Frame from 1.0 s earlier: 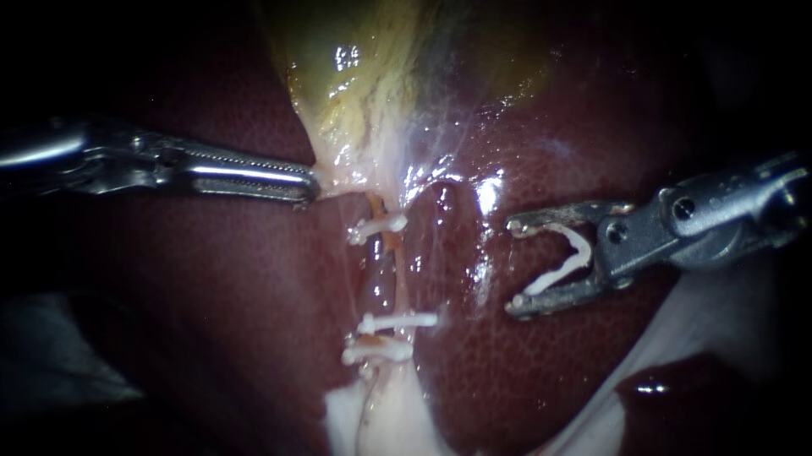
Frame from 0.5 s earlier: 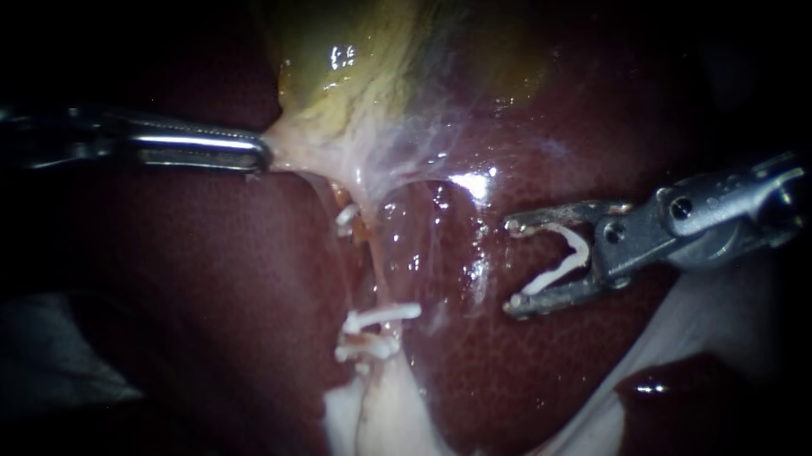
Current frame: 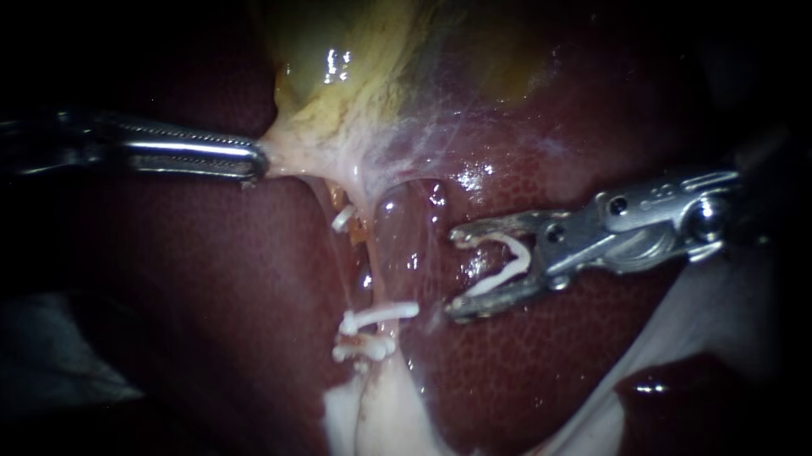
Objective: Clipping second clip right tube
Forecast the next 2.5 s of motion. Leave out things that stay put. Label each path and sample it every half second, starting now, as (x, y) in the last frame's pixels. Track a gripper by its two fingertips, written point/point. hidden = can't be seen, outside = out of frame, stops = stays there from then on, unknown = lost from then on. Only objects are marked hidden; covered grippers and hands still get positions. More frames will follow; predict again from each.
white surgical clip: (501, 269) (444, 276) (406, 296) (383, 311) (384, 319) (380, 320)
right gripper: (452, 234)/(447, 312) (402, 250)/(392, 310) (365, 276)/(358, 329) (341, 297)/(338, 344) (337, 309)/(340, 354) (332, 319)/(336, 346)

